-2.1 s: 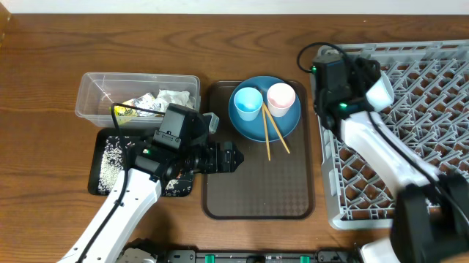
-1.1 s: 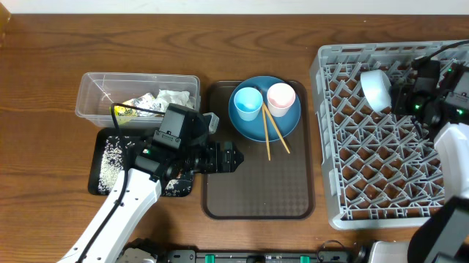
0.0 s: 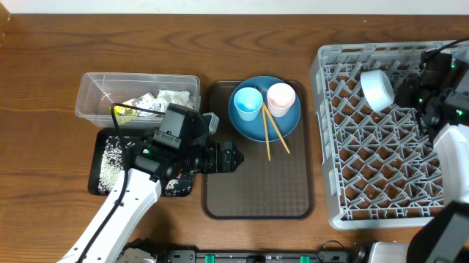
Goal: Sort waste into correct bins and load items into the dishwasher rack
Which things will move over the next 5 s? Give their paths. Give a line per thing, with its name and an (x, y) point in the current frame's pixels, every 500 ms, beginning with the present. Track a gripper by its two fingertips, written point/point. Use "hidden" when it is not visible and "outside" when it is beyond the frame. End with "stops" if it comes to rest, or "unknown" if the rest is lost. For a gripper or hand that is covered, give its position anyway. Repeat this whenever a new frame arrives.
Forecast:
right gripper: (398, 102)/(399, 88) (388, 104)/(389, 89) (380, 104)/(380, 88) (372, 104)/(371, 88) (356, 110)/(355, 95) (322, 131)/(321, 116) (327, 138)/(326, 120) (323, 141)/(322, 124) (323, 137)/(323, 120) stops

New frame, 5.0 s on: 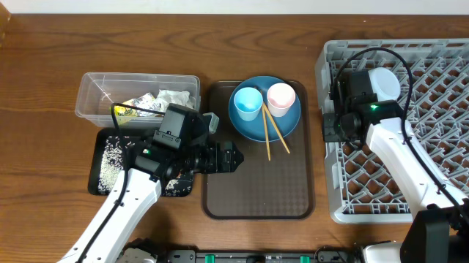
left gripper: (243, 159)/(243, 155) (243, 159)/(243, 155) (243, 159)/(243, 155) (242, 158)/(242, 154) (238, 144)/(236, 136) (231, 120)/(228, 107) (244, 108)/(233, 107) (247, 108)/(234, 111) (245, 110)/(237, 112) (242, 108)/(236, 110) (233, 105)/(228, 107)
right gripper: (325, 137)/(325, 119) (325, 135)/(325, 118) (326, 137)/(325, 119) (323, 130)/(323, 112) (318, 128)/(318, 110) (309, 130)/(311, 112) (307, 130)/(310, 112) (307, 130)/(310, 112) (307, 130)/(310, 112) (306, 130)/(309, 112) (301, 130)/(306, 112)

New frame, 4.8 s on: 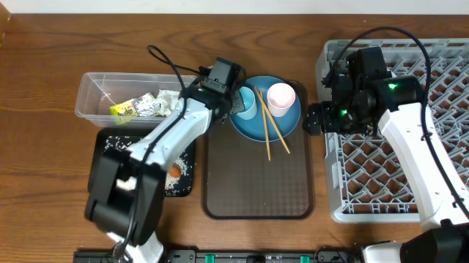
light blue cup: (244, 103) (236, 94) (258, 110) (271, 121) (271, 119) (271, 123) (271, 122) (267, 124) (265, 117) (265, 116) (275, 127)
left gripper: (242, 108)/(236, 110) (221, 100)/(217, 103) (243, 109)/(240, 113) (259, 118)/(255, 123) (257, 119)/(254, 123) (257, 123)/(254, 127) (256, 124)/(253, 128) (254, 129)/(251, 133) (248, 121)/(248, 124) (247, 120)/(247, 123) (258, 129)/(256, 133)
right gripper: (304, 130)/(308, 112) (298, 130)/(303, 112) (278, 141)/(290, 118) (278, 148)/(296, 120) (278, 145)/(297, 119) (278, 146)/(296, 120) (278, 146)/(295, 119) (278, 147)/(295, 120) (282, 148)/(295, 119) (289, 156)/(294, 119) (290, 151)/(286, 113)

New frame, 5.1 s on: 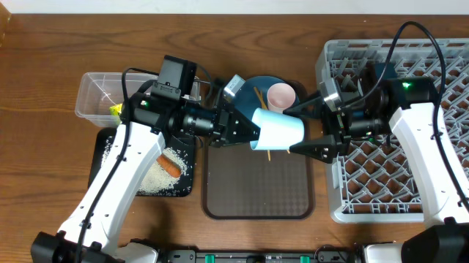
light blue cup: (277, 130) (279, 132) (279, 132) (282, 134) (294, 126) (317, 108) (342, 109) (363, 123) (363, 120) (365, 118) (361, 129)
left gripper: (260, 131)/(259, 136) (263, 134)/(261, 138) (264, 134)/(262, 139) (262, 143)/(259, 141) (256, 151)/(251, 138) (245, 151)/(241, 137) (239, 151)/(237, 134) (238, 152)/(237, 131) stops
right gripper: (289, 149)/(284, 112) (288, 150)/(284, 114) (284, 152)/(285, 117) (285, 152)/(289, 118) (296, 141)/(302, 112) (315, 120)/(323, 99) (337, 116)/(345, 100) (355, 127)/(363, 108) (354, 124)/(362, 105) (357, 123)/(363, 103) (353, 134)/(358, 113)

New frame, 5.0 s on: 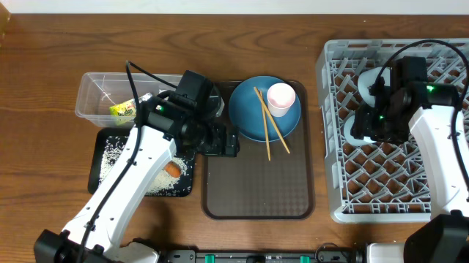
light blue cup: (361, 129) (357, 132) (354, 135) stops
left gripper: (238, 152)/(237, 130) (238, 152)/(237, 130) (238, 152)/(237, 130) (238, 152)/(237, 130) (240, 150)/(238, 127) (252, 135)/(251, 114) (276, 110)/(273, 93) (282, 111)/(268, 102) (278, 113)/(267, 107) (277, 112)/(269, 109) (270, 107)/(264, 106)
right gripper: (353, 134)/(358, 113) (350, 139)/(355, 118) (347, 143)/(352, 119) (350, 140)/(355, 115) (344, 140)/(353, 114) (338, 140)/(351, 113) (333, 141)/(349, 113) stops

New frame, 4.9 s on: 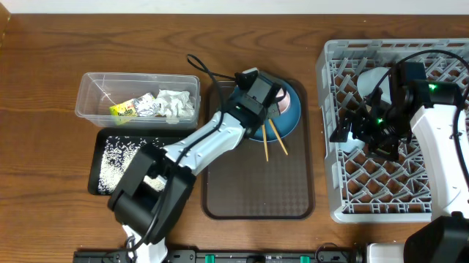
pink cup: (277, 99) (266, 89) (275, 110) (281, 126) (278, 127) (278, 122) (278, 123) (278, 125) (278, 128) (278, 131) (277, 134)
left gripper: (275, 110)/(268, 108) (252, 93)/(248, 97) (259, 107)/(255, 112) (264, 118)/(260, 124) (262, 116)/(258, 122) (264, 114)/(260, 120) (265, 117)/(261, 122) (266, 120)/(262, 125) (264, 126)/(261, 127) (259, 137)/(258, 127) (256, 146)/(255, 127)
right gripper: (331, 141)/(347, 113) (332, 142)/(347, 114) (318, 144)/(326, 116) (302, 149)/(303, 118) (294, 157)/(300, 119) (292, 162)/(301, 125) (290, 157)/(299, 122) (288, 151)/(297, 119) (287, 148)/(295, 117) stops

